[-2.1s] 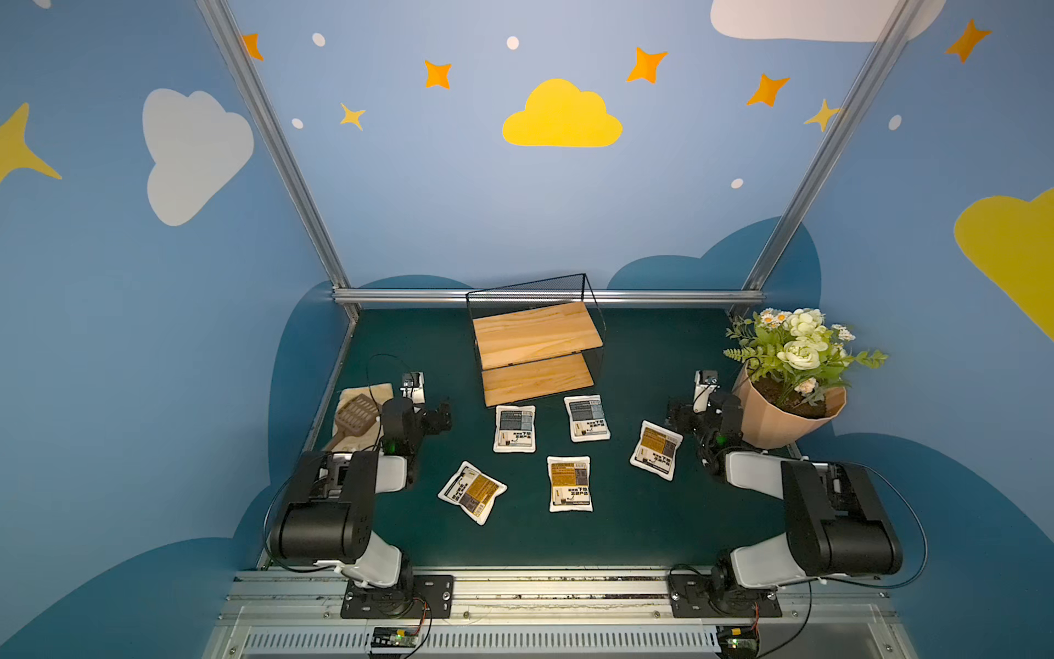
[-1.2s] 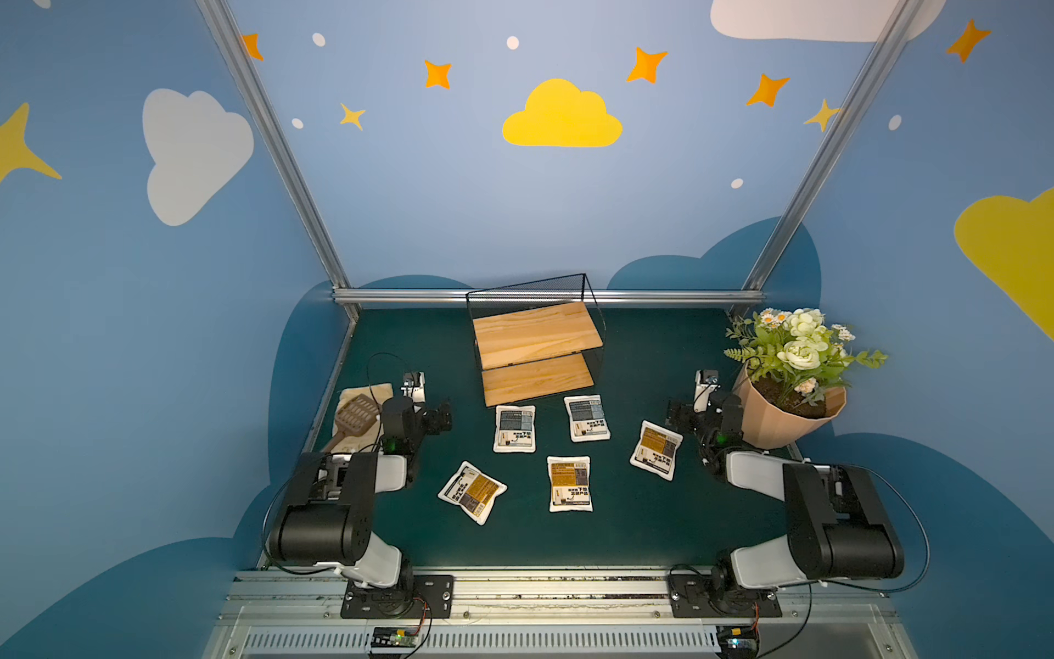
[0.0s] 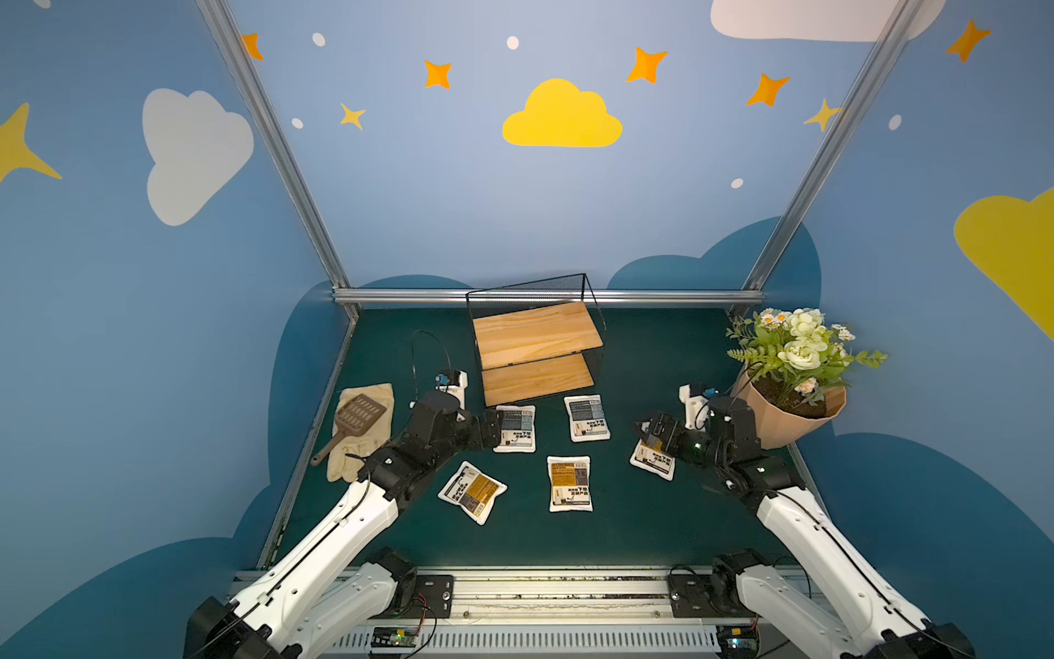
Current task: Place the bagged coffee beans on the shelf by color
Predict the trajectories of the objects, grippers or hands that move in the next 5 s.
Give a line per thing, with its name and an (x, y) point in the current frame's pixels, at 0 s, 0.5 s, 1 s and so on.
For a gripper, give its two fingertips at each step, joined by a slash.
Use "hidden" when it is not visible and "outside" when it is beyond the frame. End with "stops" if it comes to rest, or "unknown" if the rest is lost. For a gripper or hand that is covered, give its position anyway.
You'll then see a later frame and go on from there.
yellow coffee bag: (570, 483) (570, 483) (570, 483) (570, 483) (570, 483) (571, 483) (580, 479) (570, 431) (557, 371) (523, 331) (509, 328)
left gripper: (499, 415)/(497, 445) (539, 453)/(533, 484) (555, 462)/(546, 493) (562, 465)/(551, 494) (565, 468)/(553, 496) (562, 471)/(550, 499) (550, 442)/(543, 473) (506, 391)/(506, 424) (459, 348)/(469, 381) stops
right gripper: (639, 423)/(641, 440) (593, 471)/(603, 483) (575, 494)/(588, 502) (573, 497)/(584, 504) (573, 496)/(581, 502) (581, 496)/(583, 501) (586, 493)/(588, 498) (578, 447)/(579, 452) (565, 390)/(567, 395) (531, 346)/(533, 351) (517, 341)/(518, 346)

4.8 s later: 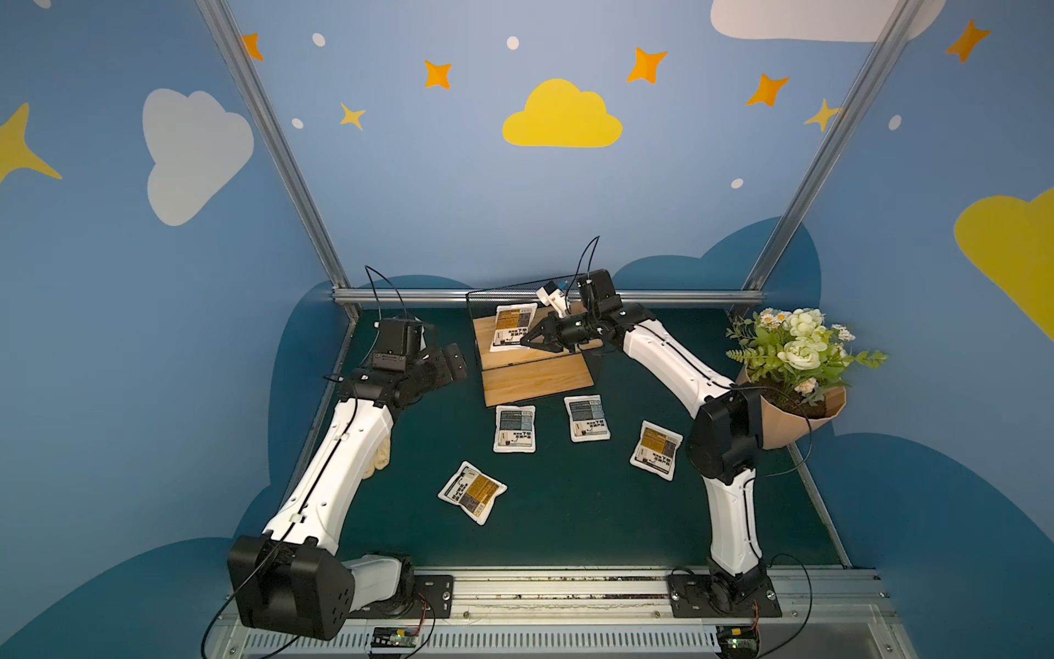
left gripper: (455, 344)/(466, 376) (458, 345)/(468, 377) (461, 348)/(471, 379) (463, 350)/(472, 382) (461, 354)/(473, 385) (459, 360)/(470, 390) (470, 393)/(480, 424) (504, 413)/(508, 444) (543, 419)/(541, 450) (576, 424)/(570, 455) (607, 416)/(597, 444)
right gripper: (520, 339)/(522, 344) (511, 343)/(513, 348) (509, 340)/(513, 347) (512, 334)/(519, 343) (508, 330)/(518, 341) (513, 333)/(527, 346) (534, 382)/(547, 395) (577, 420)/(591, 436) (628, 431)/(646, 454) (655, 434)/(676, 461) (648, 432)/(670, 459)

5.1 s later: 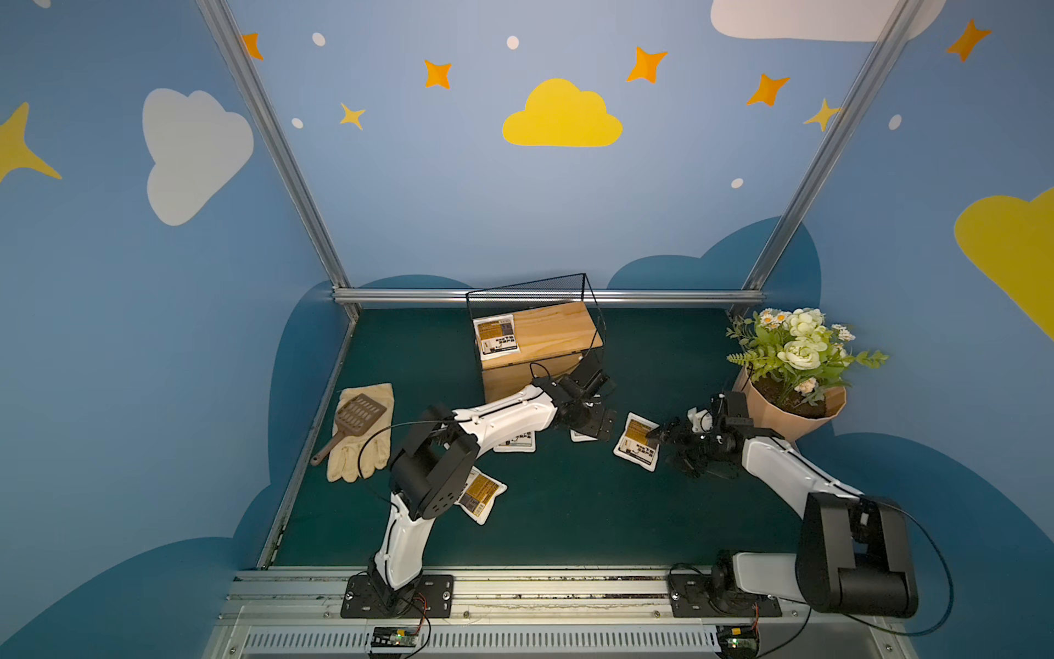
yellow coffee bag: (639, 442) (641, 443) (641, 443) (641, 442) (641, 440) (644, 437) (640, 423) (614, 387) (578, 338) (552, 318) (535, 323)
left gripper: (616, 412)/(606, 440) (641, 418)/(631, 443) (637, 423)/(626, 446) (642, 430)/(629, 453) (640, 429)/(628, 452) (634, 417)/(622, 442) (602, 381)/(592, 413) (539, 362)/(538, 396) (479, 339)/(486, 372) (470, 346)/(478, 379) (469, 350)/(479, 383)
right gripper: (649, 433)/(670, 461) (657, 466)/(675, 499) (652, 453)/(667, 486) (649, 446)/(660, 474) (651, 453)/(656, 464) (651, 449)/(655, 454) (648, 432)/(651, 437) (626, 398)/(629, 403) (592, 348)/(594, 353) (565, 324)/(567, 329) (550, 328)/(552, 333)

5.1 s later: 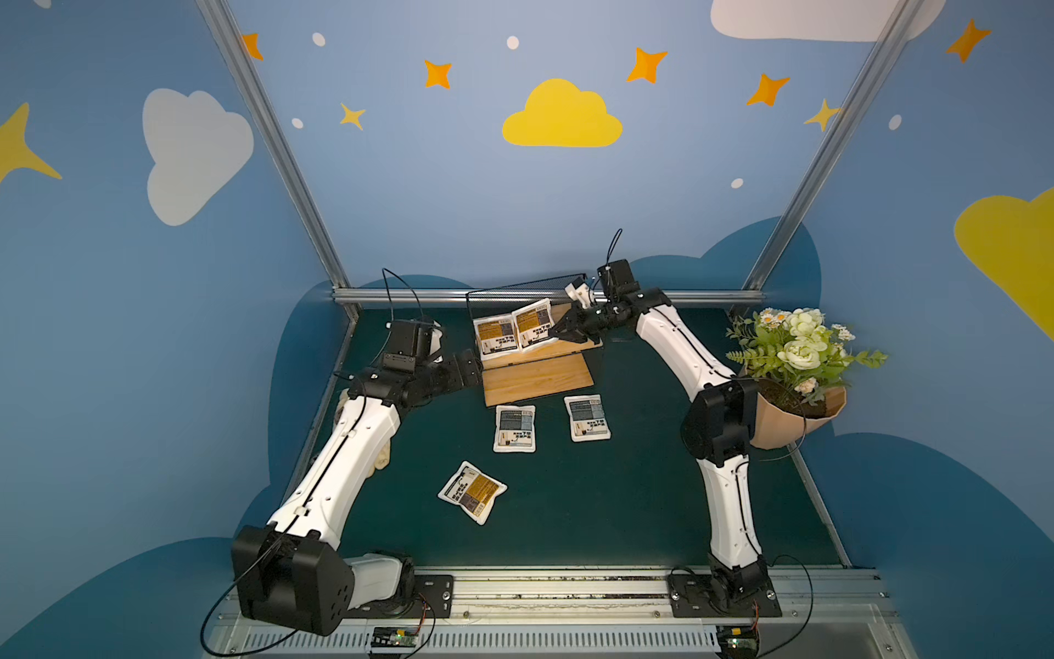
yellow coffee bag: (473, 491) (473, 491) (473, 491) (473, 491) (473, 491) (473, 492) (473, 492) (483, 495) (522, 483) (545, 489) (550, 491)
left gripper: (469, 351)/(479, 384) (471, 354)/(481, 387) (469, 363)/(480, 396) (466, 396)/(479, 426) (480, 441)/(490, 471) (476, 461)/(486, 488) (473, 463)/(483, 488) (475, 461)/(485, 486) (485, 452)/(495, 481) (514, 448)/(517, 481) (534, 465)/(535, 493)
right gripper: (548, 329)/(550, 334) (545, 326)/(557, 338) (545, 327)/(562, 341) (552, 357)/(569, 371) (543, 437)/(555, 451) (509, 476)/(523, 484) (494, 484)/(507, 491) (504, 486)/(509, 491) (547, 482)/(550, 487) (567, 496)/(571, 501) (578, 473)/(591, 484)

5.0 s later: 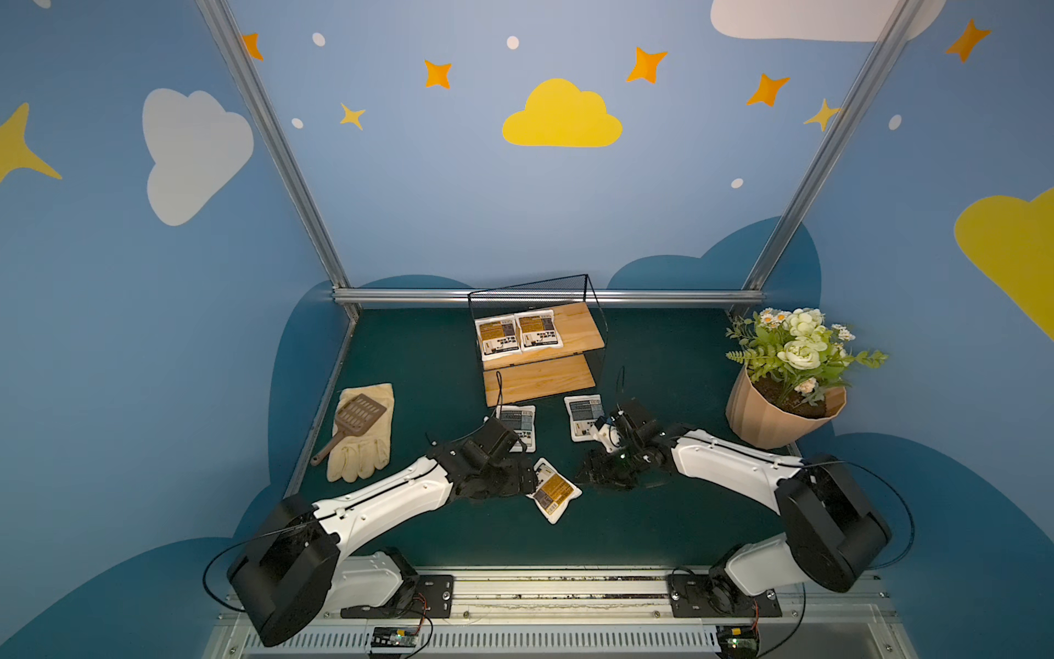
yellow coffee bag: (550, 491) (555, 493) (556, 490) (552, 486) (540, 476) (540, 476) (540, 476) (540, 476) (538, 476) (540, 473) (546, 459)
left gripper: (534, 465)/(535, 493) (552, 460)/(555, 483) (559, 406)/(562, 430) (526, 403)/(532, 430) (497, 418)/(507, 446) (512, 450)/(516, 481) (522, 463)/(522, 494) (525, 462)/(525, 492) (525, 463)/(525, 493) (524, 459)/(525, 489) (516, 431)/(519, 463)
right gripper: (578, 473)/(591, 484) (576, 468)/(588, 481) (565, 488)/(576, 499) (541, 502)/(556, 510) (509, 488)/(524, 498) (570, 456)/(583, 470) (580, 463)/(591, 476) (566, 467)/(580, 479) (556, 469)/(568, 477) (556, 469)/(559, 473) (563, 456)/(564, 461)

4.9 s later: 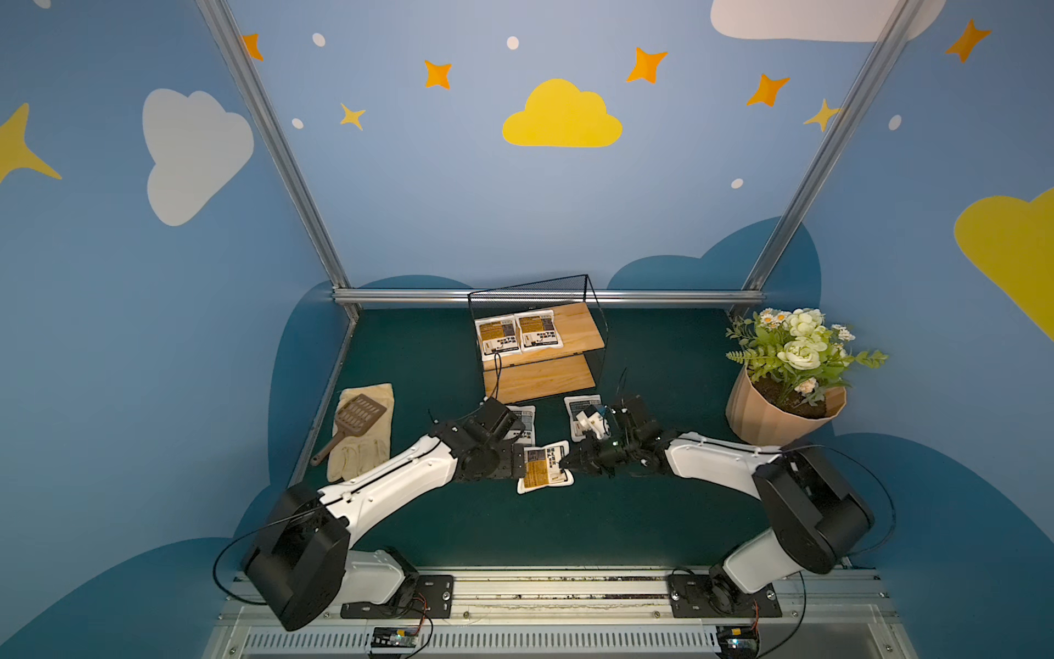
yellow coffee bag: (543, 466) (553, 440) (565, 385) (570, 331) (565, 314) (570, 311) (573, 316) stops
left gripper: (522, 446)/(524, 478) (499, 389)/(507, 422) (508, 340)/(518, 373) (526, 312)/(536, 345) (523, 309)/(533, 342) (522, 314)/(532, 347) (521, 318)/(531, 350) (519, 320)/(530, 351) (518, 321)/(529, 352) (516, 322)/(527, 354) (506, 348)/(514, 382)
right gripper: (560, 461)/(562, 466) (570, 440)/(571, 445) (578, 392)/(581, 397) (577, 344)/(581, 348) (569, 327)/(574, 329) (573, 324)/(578, 325) (575, 326)/(580, 328) (576, 330)/(581, 332) (575, 328)/(578, 339) (576, 329)/(576, 347) (578, 353)/(583, 375)

